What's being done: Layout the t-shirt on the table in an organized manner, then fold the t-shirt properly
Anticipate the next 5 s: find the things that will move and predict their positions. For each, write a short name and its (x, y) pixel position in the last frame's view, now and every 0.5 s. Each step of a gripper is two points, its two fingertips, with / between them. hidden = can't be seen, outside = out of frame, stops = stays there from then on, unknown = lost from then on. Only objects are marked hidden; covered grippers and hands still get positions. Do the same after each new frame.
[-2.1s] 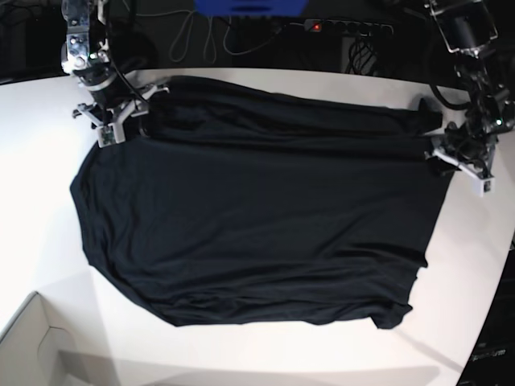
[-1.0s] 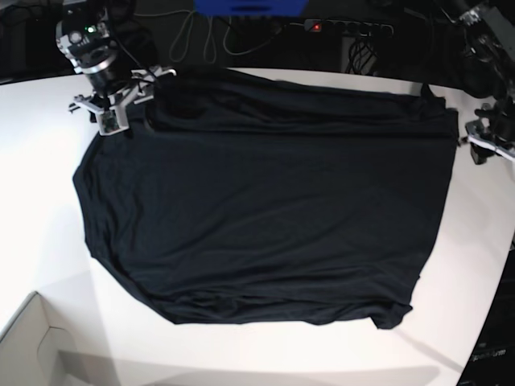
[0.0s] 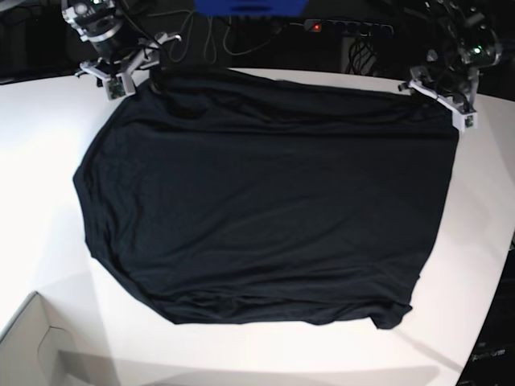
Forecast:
black long-sleeved t-shirt: (262, 199) (262, 199) (262, 199) (262, 206) (264, 210) (267, 213) stops
robot's left gripper: (428, 98)/(414, 100) (423, 104)/(422, 104) (423, 103)/(421, 104) (442, 116)/(441, 116) (454, 125)/(452, 125) (462, 130)/(460, 130) (457, 113)/(455, 114) (459, 138)/(457, 139) (453, 131)/(451, 132) (462, 118)/(440, 125) (462, 114)/(432, 123)
robot's right gripper: (156, 91)/(136, 98) (185, 75)/(162, 83) (180, 83)/(165, 87) (156, 107)/(155, 108) (157, 134)/(155, 134) (179, 167)/(178, 167) (180, 182)/(179, 182) (203, 180)/(201, 181) (202, 173)/(201, 174) (174, 157)/(162, 160) (181, 158)/(162, 164)

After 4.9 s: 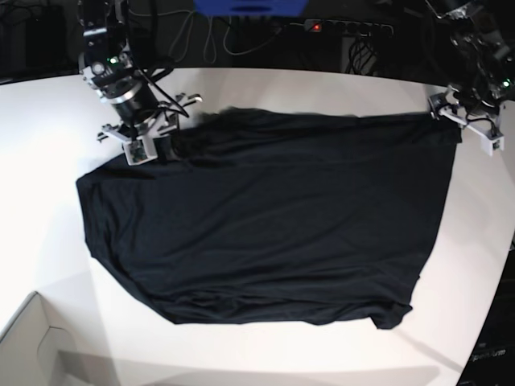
black long-sleeved t-shirt: (269, 216) (269, 217) (269, 217) (269, 217) (271, 213) (277, 196) (278, 188) (280, 179) (278, 179) (274, 189) (271, 194)
robot's left gripper: (465, 114)/(435, 123) (454, 119)/(435, 126) (442, 135)/(440, 136) (442, 134)/(440, 135) (441, 131)/(439, 131) (457, 102)/(455, 102) (455, 92)/(453, 93) (448, 64)/(446, 64) (461, 86)/(458, 86) (464, 112)/(462, 112) (452, 126)/(450, 126)
robot's right gripper: (178, 158)/(163, 162) (214, 138)/(188, 148) (221, 133)/(197, 143) (223, 131)/(202, 140) (213, 117)/(211, 118) (208, 93)/(207, 94) (206, 72)/(204, 73) (201, 67)/(199, 69) (202, 79)/(200, 80) (200, 124)/(198, 125) (195, 145)/(193, 146)

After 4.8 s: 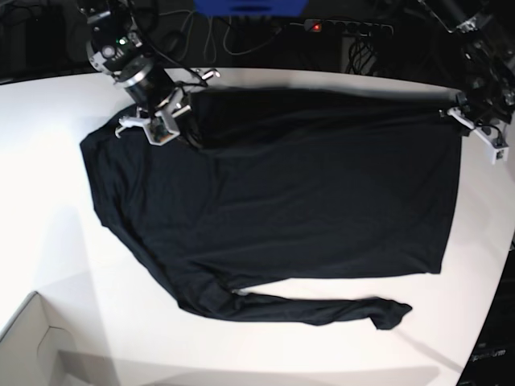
robot's left gripper: (458, 120)/(456, 121) (453, 133)/(450, 133) (465, 140)/(462, 140) (471, 105)/(469, 105) (473, 77)/(471, 77) (482, 108)/(480, 108) (477, 132)/(475, 133) (464, 136)/(462, 136) (456, 149)/(453, 149) (465, 150)/(445, 155) (472, 124)/(444, 132)
robot's right gripper: (197, 145)/(195, 146) (195, 156)/(193, 157) (194, 161)/(192, 162) (194, 162)/(192, 163) (196, 160)/(194, 161) (197, 159)/(195, 160) (200, 162)/(198, 163) (198, 172)/(196, 173) (198, 170)/(196, 171) (205, 161)/(187, 170) (173, 157)/(148, 167)

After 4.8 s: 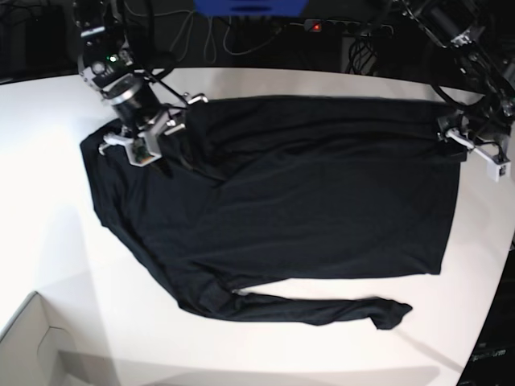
black long-sleeved t-shirt: (273, 195) (273, 195) (273, 195) (273, 195) (277, 195) (286, 192) (291, 190) (291, 189) (288, 183) stops
robot's left gripper: (468, 142)/(440, 149) (471, 117)/(444, 128) (463, 131)/(437, 142) (439, 143)/(437, 144) (458, 141)/(456, 142) (466, 140)/(464, 141) (470, 139)/(468, 140) (474, 138)/(472, 139) (479, 136)/(478, 137) stops
robot's right gripper: (187, 166)/(168, 174) (163, 151)/(134, 161) (135, 151)/(106, 156) (114, 149)/(85, 153) (124, 139)/(96, 143) (127, 133)/(99, 136) (131, 129)/(104, 129) (120, 126)/(117, 126) (102, 104)/(100, 103) (108, 106)/(103, 106) (121, 123)/(96, 123)

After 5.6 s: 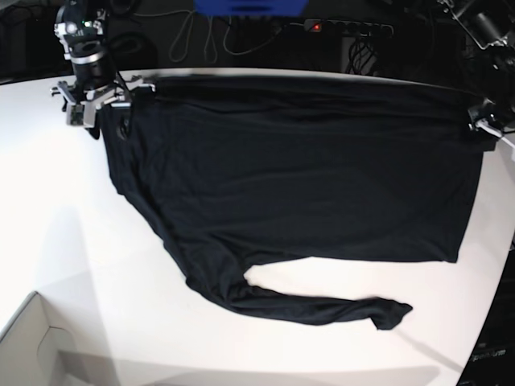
robot's left gripper: (490, 128)/(468, 135) (512, 158)/(481, 163) (504, 243)/(473, 248) (481, 245)/(451, 248) (477, 251)/(448, 255) (465, 244)/(437, 249) (474, 230)/(445, 235) (465, 242)/(434, 244) (464, 249)/(433, 253) (459, 236)/(429, 242) (448, 240)/(446, 241)
robot's right gripper: (122, 135)/(96, 134) (124, 156)/(93, 156) (165, 245)/(134, 247) (165, 262)/(138, 260) (191, 249)/(164, 251) (177, 245)/(175, 245) (176, 245)/(175, 245) (176, 245)/(175, 245) (176, 245)/(175, 245) (176, 245)/(174, 245) (172, 245)/(171, 245)

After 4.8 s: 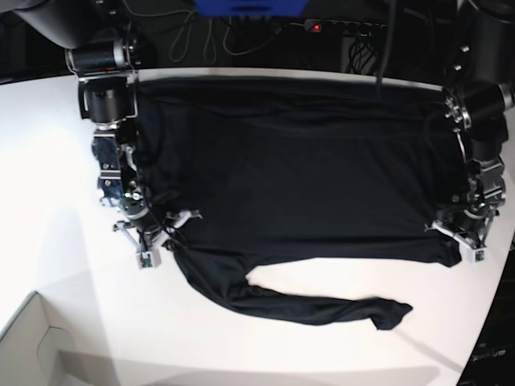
black long-sleeved t-shirt: (293, 182) (292, 182) (292, 186) (293, 170) (290, 158) (289, 155) stops
robot's left gripper: (453, 239)/(440, 242) (446, 243)/(444, 243) (453, 257)/(451, 257) (463, 232)/(461, 232) (475, 187)/(473, 187) (474, 168)/(471, 168) (473, 156)/(471, 156) (480, 144)/(459, 146) (490, 150)/(469, 154) (508, 181)/(482, 185) (362, 262)/(329, 259)
robot's right gripper: (173, 245)/(172, 245) (170, 247)/(168, 247) (153, 254)/(151, 254) (153, 219)/(151, 219) (164, 162)/(162, 162) (184, 132)/(182, 132) (184, 127)/(183, 127) (184, 124)/(183, 125) (188, 126)/(174, 132) (181, 126)/(157, 133) (181, 122)/(155, 130)

